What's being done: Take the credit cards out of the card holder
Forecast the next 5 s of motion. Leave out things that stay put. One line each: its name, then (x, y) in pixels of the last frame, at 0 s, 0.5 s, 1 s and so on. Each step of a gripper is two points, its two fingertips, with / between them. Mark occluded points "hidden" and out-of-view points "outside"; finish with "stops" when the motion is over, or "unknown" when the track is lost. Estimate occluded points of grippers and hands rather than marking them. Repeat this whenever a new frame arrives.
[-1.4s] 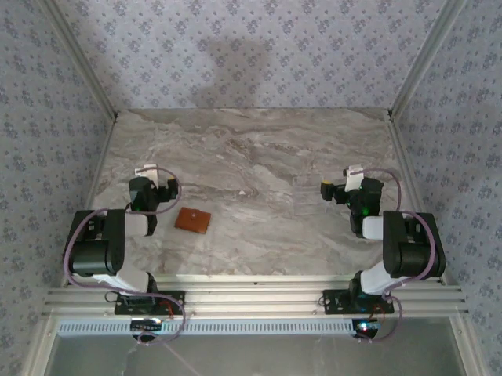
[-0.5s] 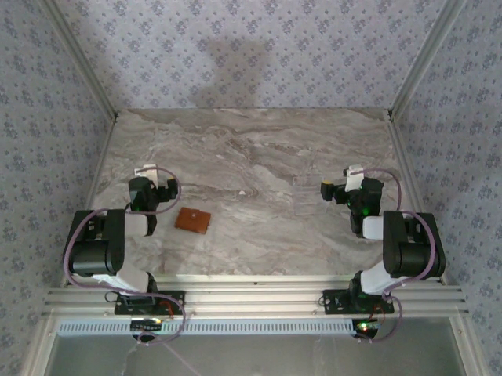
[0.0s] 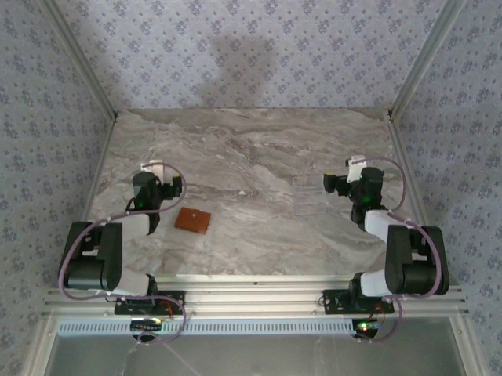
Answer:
brown leather card holder: (193, 220) (193, 220) (193, 220) (193, 220) (193, 220) (206, 223) (218, 225) (232, 228) (242, 230) stops
clear acrylic card stand: (309, 195) (309, 195) (309, 195) (308, 194) (307, 193) (288, 180) (271, 170) (263, 176) (256, 180) stops
robot's left gripper: (147, 177)/(175, 176) (156, 173)/(184, 170) (165, 194)/(192, 190) (166, 204)/(192, 197) (172, 212)/(197, 205) (185, 218)/(206, 213) (208, 220)/(228, 217) (230, 224)/(248, 223) (225, 222)/(244, 220) (212, 221)/(230, 217) (205, 231)/(218, 226)
robot's right gripper: (329, 174)/(355, 172) (329, 178)/(348, 180) (323, 200)/(333, 202) (323, 198)/(329, 199) (321, 198)/(324, 198) (306, 186)/(307, 185) (285, 173)/(285, 173) (268, 183)/(269, 183) (269, 185)/(271, 185) (266, 179)/(275, 180) (255, 198)/(264, 193)

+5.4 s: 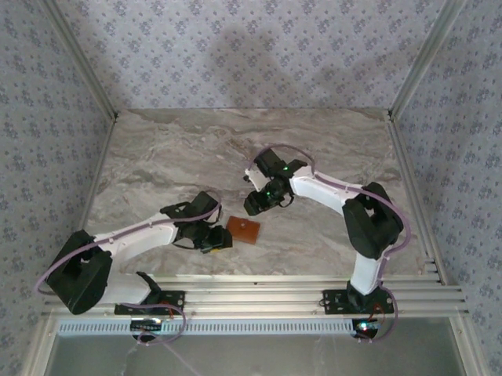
robot's left gripper: (221, 248)/(230, 246) (227, 247)/(233, 244) (225, 245)/(230, 243) (227, 243)/(232, 241) (228, 232)/(234, 230) (216, 227)/(222, 224) (213, 229)/(219, 227) (213, 229)/(218, 226) (214, 228)/(219, 225) (219, 228)/(224, 225) (222, 228)/(227, 225)
robot's right gripper: (249, 212)/(258, 207) (246, 220)/(256, 216) (248, 228)/(257, 225) (251, 244)/(260, 242) (258, 236)/(268, 232) (259, 232)/(262, 221) (257, 240)/(255, 228) (252, 239)/(250, 226) (251, 238)/(250, 230) (247, 236)/(246, 232) (242, 236)/(241, 231)

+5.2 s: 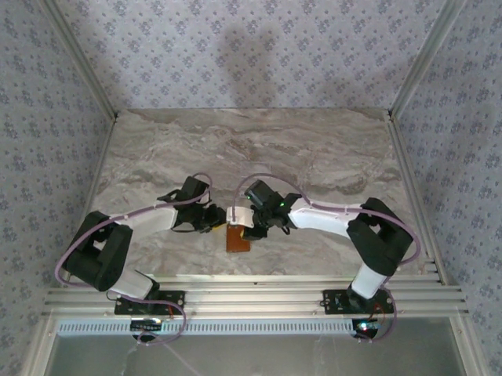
robot's left gripper: (222, 225)/(227, 222) (211, 220)/(216, 217) (208, 220)/(214, 217) (208, 220)/(214, 217) (209, 221)/(216, 217) (219, 222)/(231, 218) (224, 226)/(242, 221) (225, 230)/(244, 225) (224, 231)/(244, 226) (219, 228)/(234, 225) (210, 229)/(221, 226)
robot's right gripper: (243, 234)/(243, 224) (242, 222)/(251, 215) (238, 226)/(256, 222) (243, 231)/(257, 229) (253, 234)/(259, 233) (255, 229)/(256, 229) (253, 225)/(253, 225) (253, 227)/(254, 227) (254, 227)/(254, 227) (264, 231)/(264, 231) (277, 232)/(278, 232)

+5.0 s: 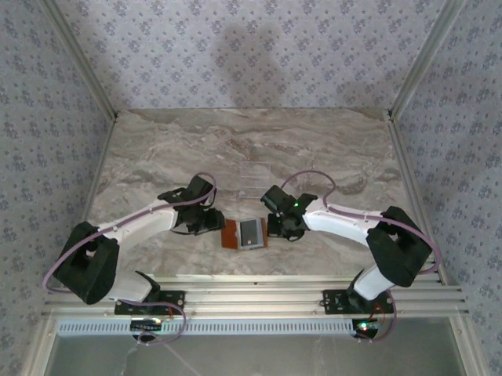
brown leather card holder: (245, 234) (253, 233) (259, 233) (259, 234) (258, 234) (254, 235) (246, 236) (246, 236) (248, 236) stops
black credit card: (249, 233) (257, 233) (263, 233) (263, 234) (260, 234) (254, 234) stops
robot's left gripper: (210, 229)/(221, 226) (212, 234)/(221, 232) (226, 215)/(244, 213) (241, 220)/(266, 222) (236, 224)/(255, 226) (226, 226)/(239, 227) (210, 236)/(223, 236) (204, 237)/(223, 240) (212, 227)/(228, 230) (219, 220)/(233, 221) (242, 225)/(249, 224)
robot's right gripper: (278, 232)/(278, 232) (283, 234)/(283, 234) (275, 230)/(286, 231) (290, 222)/(304, 225) (277, 221)/(290, 224) (253, 228)/(259, 229) (254, 233)/(259, 234) (255, 234)/(259, 234) (259, 227)/(265, 228) (264, 229)/(270, 231) (263, 229)/(269, 230)

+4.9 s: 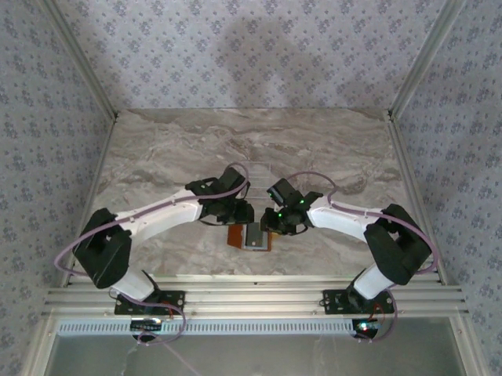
robot's left gripper: (242, 220)/(250, 219) (241, 233)/(247, 231) (243, 231)/(248, 229) (247, 230)/(249, 229) (246, 230)/(247, 229) (243, 231)/(244, 230) (243, 231)/(247, 229) (247, 231)/(250, 229) (249, 230)/(251, 229) (239, 229)/(241, 228) (241, 229)/(245, 226)

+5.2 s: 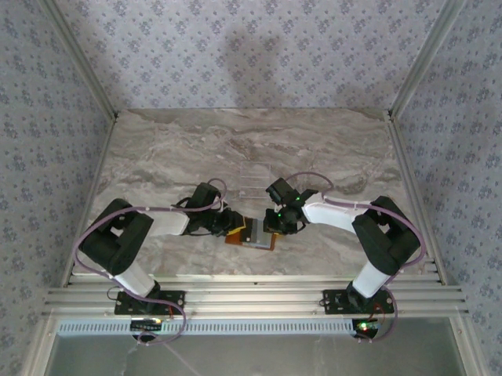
black credit card: (249, 230) (248, 229) (242, 225) (238, 216) (243, 203) (249, 189) (252, 182) (253, 185) (254, 188) stops
robot's left gripper: (241, 228)/(245, 226) (244, 228)/(245, 227) (235, 220)/(235, 220) (231, 208)/(232, 208) (244, 184)/(244, 184) (255, 174)/(255, 174) (255, 182)/(255, 182) (258, 184)/(258, 190) (260, 177)/(260, 186) (265, 166)/(269, 175) (260, 179)/(268, 181)
robot's right gripper: (267, 230)/(271, 231) (267, 230)/(272, 231) (269, 229)/(274, 230) (272, 225)/(278, 226) (282, 217)/(288, 218) (296, 217)/(303, 218) (300, 218)/(306, 220) (300, 218)/(307, 220) (300, 217)/(307, 219) (294, 218)/(301, 220) (280, 223)/(289, 225)

